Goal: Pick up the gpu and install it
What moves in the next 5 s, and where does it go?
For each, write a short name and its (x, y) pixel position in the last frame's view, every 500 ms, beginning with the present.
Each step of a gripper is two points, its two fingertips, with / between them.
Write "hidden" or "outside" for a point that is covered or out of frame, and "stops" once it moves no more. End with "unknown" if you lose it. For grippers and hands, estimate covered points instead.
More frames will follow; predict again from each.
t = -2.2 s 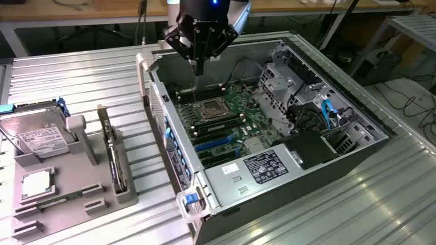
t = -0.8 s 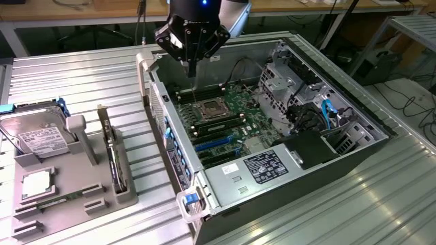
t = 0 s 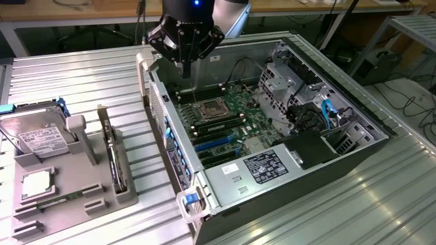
gripper: (185, 76)/(185, 76) (183, 76)/(183, 76) (181, 77)/(181, 77) (178, 77)/(178, 77) (176, 78)/(176, 78) (174, 78)/(174, 78) (172, 79)/(172, 79) (170, 79)/(169, 79) (167, 80)/(167, 80) (165, 81)/(165, 81) (163, 81)/(163, 81)

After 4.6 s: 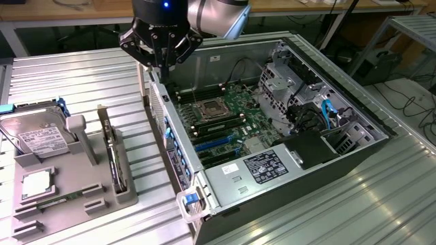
gripper: (165, 81)/(165, 81) (163, 81)/(162, 81) (161, 82)/(160, 82) (158, 83)/(158, 83) (156, 84)/(155, 84) (154, 84)/(153, 84) (151, 85)/(151, 85) (150, 86)/(149, 86) (148, 86)/(148, 86) (146, 87)/(146, 87) (144, 88)/(144, 88)

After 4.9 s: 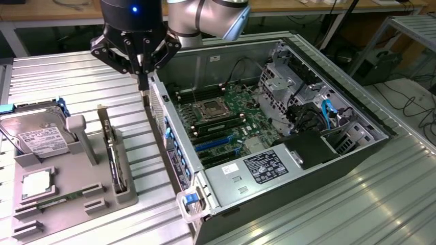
gripper: (145, 88)/(144, 88) (143, 89)/(142, 89) (140, 90)/(140, 90) (137, 92)/(136, 92) (132, 93)/(132, 93) (127, 94)/(127, 94) (123, 95)/(123, 95) (120, 96)/(119, 96) (114, 97)/(114, 97) (110, 98)/(110, 98) (107, 98)/(106, 98)

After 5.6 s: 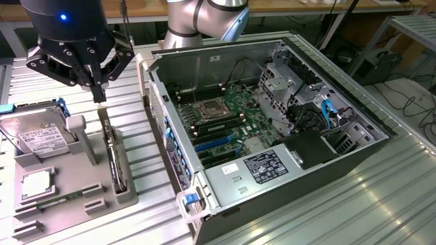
gripper: (101, 100)/(101, 100) (97, 100)/(97, 100) (93, 101)/(92, 101) (91, 102)/(90, 102) (91, 102)/(90, 102) (92, 102)/(91, 102) (92, 102)/(92, 102) (92, 102)/(92, 102) (93, 102)/(92, 102) (104, 100)/(79, 104) (110, 98)/(72, 104)

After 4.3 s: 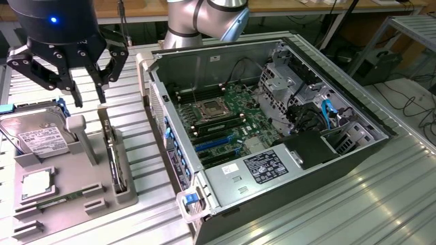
gripper: (98, 101)/(86, 103) (108, 99)/(75, 104) (110, 99)/(72, 106) (111, 100)/(73, 107) (111, 100)/(73, 107) (112, 101)/(73, 108) (112, 102)/(74, 109) (112, 103)/(74, 110) (112, 104)/(75, 111) (113, 105)/(75, 112) (113, 107)/(76, 114)

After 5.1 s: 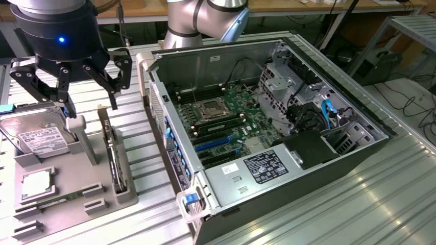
gripper: (113, 107)/(76, 114) (114, 109)/(77, 116) (114, 111)/(78, 119) (115, 114)/(79, 121) (116, 116)/(80, 123) (116, 118)/(81, 125) (116, 119)/(82, 126) (117, 120)/(82, 128) (117, 122)/(83, 130) (118, 125)/(84, 133) (119, 129)/(85, 137)

